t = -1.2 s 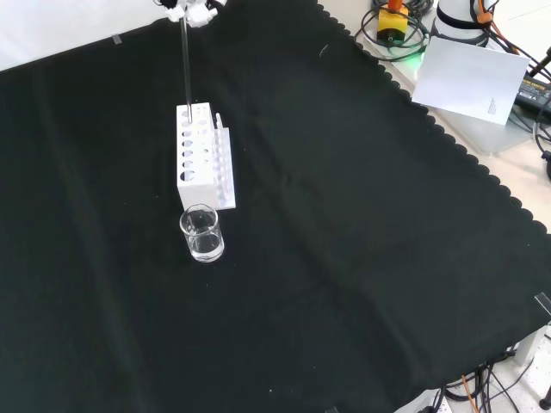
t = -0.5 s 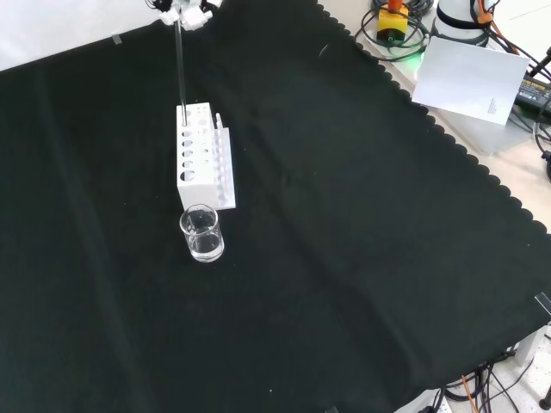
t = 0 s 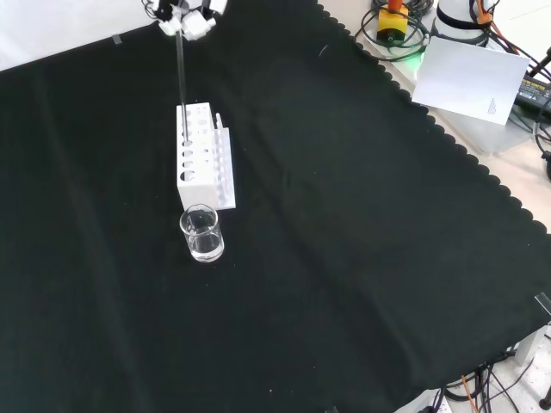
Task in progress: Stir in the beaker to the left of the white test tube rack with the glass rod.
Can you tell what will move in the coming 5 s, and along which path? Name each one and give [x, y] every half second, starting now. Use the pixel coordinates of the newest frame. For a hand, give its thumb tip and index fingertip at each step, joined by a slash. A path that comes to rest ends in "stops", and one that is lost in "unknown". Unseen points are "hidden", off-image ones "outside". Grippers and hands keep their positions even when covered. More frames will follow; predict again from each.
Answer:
glass rod: [182, 72] [182, 84] [188, 106] [193, 124] [194, 139] [191, 149] [187, 159] [180, 171] [182, 176] [196, 185] [198, 195]
white five-fingered robot hand: [187, 31]/[174, 28] [188, 40]/[174, 38] [194, 65]/[181, 65] [197, 84]/[184, 86] [197, 99]/[184, 102] [194, 110]/[181, 114] [188, 121]/[176, 126] [179, 136]/[167, 141] [181, 140]/[170, 146] [197, 153]/[186, 160] [200, 165]/[189, 172]

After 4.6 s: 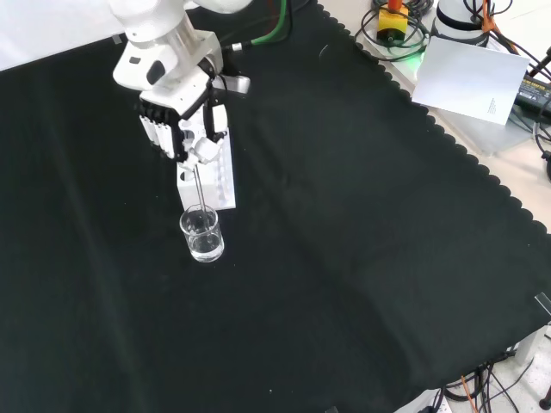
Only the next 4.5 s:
glass rod: [199, 187] [198, 197] [185, 190] [191, 192] [196, 195] [186, 185] [196, 183] [197, 190] [197, 191] [200, 180]
white five-fingered robot hand: [201, 156]/[189, 163] [200, 167]/[189, 174] [188, 159]/[176, 167] [193, 162]/[182, 169] [198, 164]/[187, 172] [188, 153]/[177, 160] [198, 148]/[186, 154] [198, 157]/[187, 163] [198, 159]/[187, 166] [202, 146]/[191, 152]

